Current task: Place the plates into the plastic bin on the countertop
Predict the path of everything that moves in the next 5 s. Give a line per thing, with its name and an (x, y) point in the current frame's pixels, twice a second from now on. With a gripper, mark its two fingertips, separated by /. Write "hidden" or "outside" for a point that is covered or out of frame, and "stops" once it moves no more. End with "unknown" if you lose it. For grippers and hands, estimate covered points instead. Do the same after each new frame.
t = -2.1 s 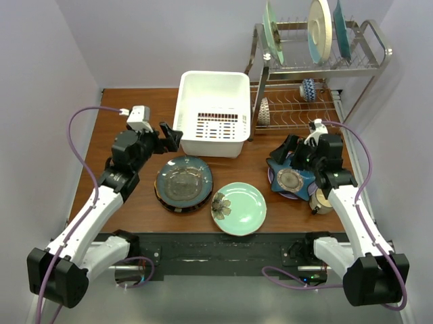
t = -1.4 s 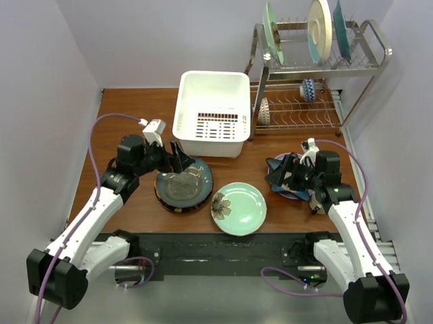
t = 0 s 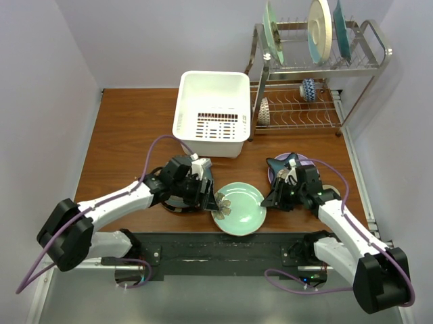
mint green flower plate: (239, 209) (240, 207) (243, 205) (248, 206) (251, 207) (255, 208) (255, 206) (256, 205) (257, 202) (256, 195) (250, 189)
robot's left gripper: (206, 205)/(218, 209) (209, 207)/(222, 210) (211, 205)/(223, 208) (217, 210)/(228, 212) (224, 206)/(235, 209) (227, 204)/(237, 206) (229, 202)/(239, 204) (227, 203)/(239, 206) (222, 201)/(235, 205) (218, 193)/(231, 197) (202, 177)/(214, 180)
robot's right gripper: (261, 204)/(267, 206) (263, 205)/(263, 205) (268, 200)/(268, 200) (274, 202)/(274, 202) (276, 203)/(276, 203) (270, 207)/(275, 208) (267, 207)/(268, 207) (269, 207)/(271, 208) (271, 207)/(273, 208) (271, 200)/(273, 201) (265, 189)/(266, 189)

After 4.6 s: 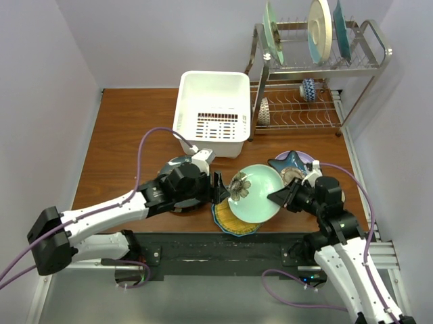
mint green flower plate: (256, 193) (248, 188) (244, 185) (244, 184) (242, 182) (239, 187) (236, 192) (233, 177) (229, 146) (223, 113) (218, 96)
robot's left gripper: (216, 189)/(229, 193) (202, 179)/(214, 182) (202, 180)/(214, 183) (195, 170)/(211, 174) (214, 181)/(222, 190) (220, 183)/(220, 183) (216, 190)/(216, 190) (215, 175)/(215, 175) (210, 145)/(211, 145) (203, 111)/(203, 111) (203, 96)/(204, 96)
robot's right gripper: (269, 196)/(271, 197) (261, 186)/(262, 186) (258, 187)/(259, 187) (259, 187)/(260, 187) (256, 184)/(256, 184) (254, 185)/(256, 184) (253, 187)/(261, 183) (257, 188)/(269, 189) (256, 193)/(269, 195) (255, 195)/(268, 198) (254, 197)/(266, 200)

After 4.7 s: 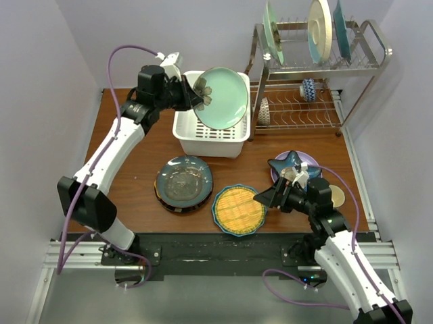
mint green flower plate: (221, 99) (217, 94) (217, 104) (219, 109) (219, 116) (218, 116) (216, 122) stops
robot's left gripper: (202, 99)/(203, 99) (200, 95)/(200, 95) (202, 101)/(203, 101) (205, 107)/(205, 107) (205, 115)/(205, 115) (204, 114)/(205, 114) (195, 113)/(207, 113) (196, 113)/(209, 113) (200, 101)/(214, 102) (194, 112)/(208, 113) (198, 135)/(211, 137)
robot's right gripper: (254, 197)/(267, 201) (254, 197)/(266, 201) (254, 200)/(266, 203) (254, 202)/(266, 205) (254, 204)/(266, 207) stops

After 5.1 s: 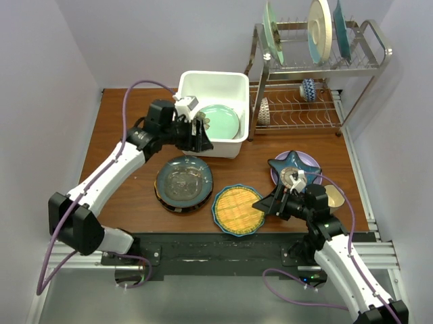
robot's left gripper: (200, 144)/(213, 147) (200, 174)/(212, 177) (201, 188)/(213, 191) (210, 194)/(221, 198) (212, 198)/(223, 202) (212, 204)/(223, 207) (210, 208)/(222, 212) (213, 211)/(225, 215) (214, 212)/(226, 216) (219, 211)/(230, 216) (219, 211)/(230, 216)

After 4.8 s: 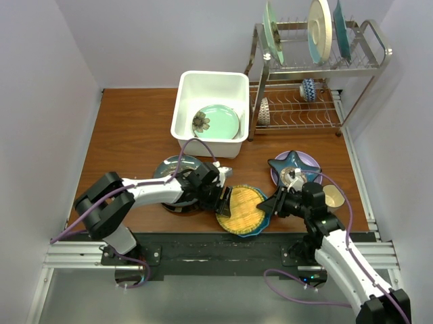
yellow woven plate: (240, 210) (240, 209) (239, 205) (235, 200) (233, 194) (232, 190) (233, 190) (231, 191) (233, 179) (231, 159) (223, 126)
robot's left gripper: (219, 211)/(230, 216) (216, 210)/(228, 214) (212, 188)/(228, 194) (199, 170)/(215, 175) (209, 177)/(221, 183) (213, 182)/(222, 187) (218, 185)/(218, 185) (217, 186)/(217, 186) (217, 179)/(217, 180) (218, 156)/(218, 156) (210, 126)/(210, 126)
robot's right gripper: (257, 206)/(260, 207) (258, 207)/(258, 207) (258, 200)/(258, 200) (255, 195)/(255, 195) (253, 189)/(253, 189) (253, 184)/(253, 184) (253, 184)/(254, 184) (250, 186)/(258, 182) (252, 189)/(263, 185) (252, 190)/(263, 187) (252, 192)/(263, 189)

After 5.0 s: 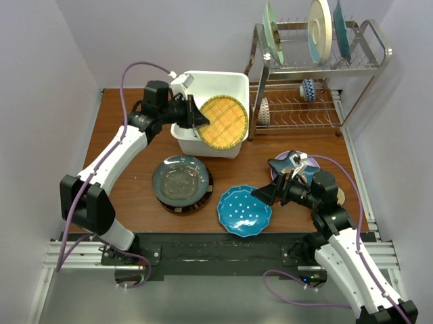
yellow woven plate: (222, 122) (221, 101) (221, 102) (220, 112) (220, 118) (217, 122) (215, 126) stops
robot's left gripper: (208, 122)/(209, 122) (207, 101)/(207, 101) (208, 102)/(208, 102) (209, 111)/(209, 111) (208, 114)/(210, 114) (201, 117)/(211, 116) (194, 114)/(208, 114) (193, 93)/(210, 95) (203, 107)/(220, 111) (208, 134)/(223, 140) (213, 160)/(225, 166)
robot's right gripper: (252, 192)/(263, 189) (251, 194)/(262, 191) (251, 194)/(262, 192) (251, 195)/(262, 193) (251, 197)/(262, 194) (251, 197)/(263, 195) (251, 198)/(263, 196) (251, 198)/(262, 196) (251, 198)/(263, 197) (254, 199)/(268, 200) (257, 201)/(272, 204)

